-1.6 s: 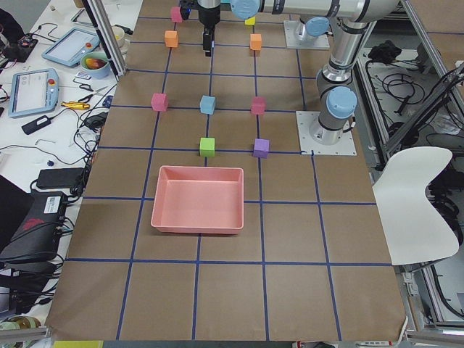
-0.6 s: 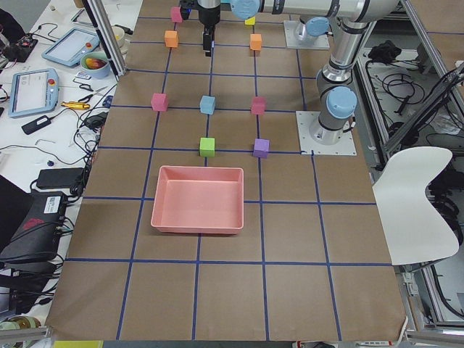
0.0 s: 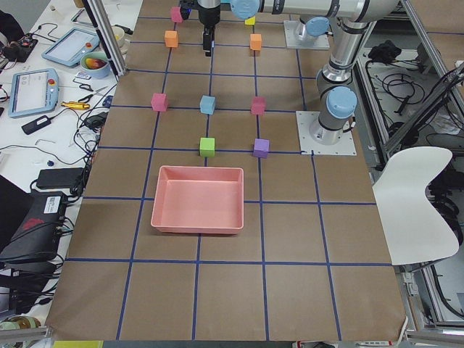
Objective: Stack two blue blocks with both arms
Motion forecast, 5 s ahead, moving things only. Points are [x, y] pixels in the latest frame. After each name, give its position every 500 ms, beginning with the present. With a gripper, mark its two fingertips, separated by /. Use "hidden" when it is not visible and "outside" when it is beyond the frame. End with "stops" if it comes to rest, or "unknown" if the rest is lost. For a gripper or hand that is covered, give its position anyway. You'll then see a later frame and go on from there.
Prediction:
light blue block: [209, 41] [209, 41] [209, 41] [208, 42] [202, 43] [195, 45] [190, 50] [190, 62] [189, 68] stops
left gripper: [209, 43]/[209, 37] [209, 44]/[209, 37] [209, 44]/[209, 38] [208, 45]/[208, 39] [202, 47]/[202, 40] [196, 49]/[195, 42] [191, 53]/[190, 47] [190, 66]/[189, 59] [189, 67]/[188, 60] [186, 61]/[187, 53] [185, 57]/[186, 48]
right gripper: [208, 57]/[209, 48] [208, 57]/[209, 48] [208, 57]/[209, 48] [208, 57]/[209, 48] [208, 57]/[209, 48] [208, 57]/[209, 48] [208, 57]/[209, 48] [208, 57]/[209, 48] [208, 64]/[208, 55] [207, 76]/[208, 67] [206, 88]/[207, 78]

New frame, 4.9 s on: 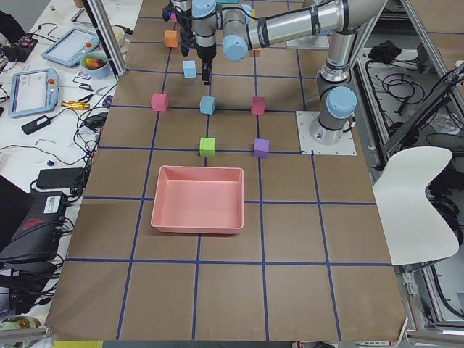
light blue block: [207, 104] [207, 105] [207, 106] [204, 98] [196, 80] [188, 63] [186, 56] [187, 58] stops
right gripper: [206, 85]/[207, 75] [206, 95]/[208, 86] [206, 106]/[208, 97] [203, 104]/[204, 95] [196, 86]/[196, 78] [189, 68]/[188, 60] [187, 61]/[185, 53] [188, 62]/[187, 55] [189, 64]/[188, 56] [189, 66]/[188, 56] [195, 65]/[193, 55]

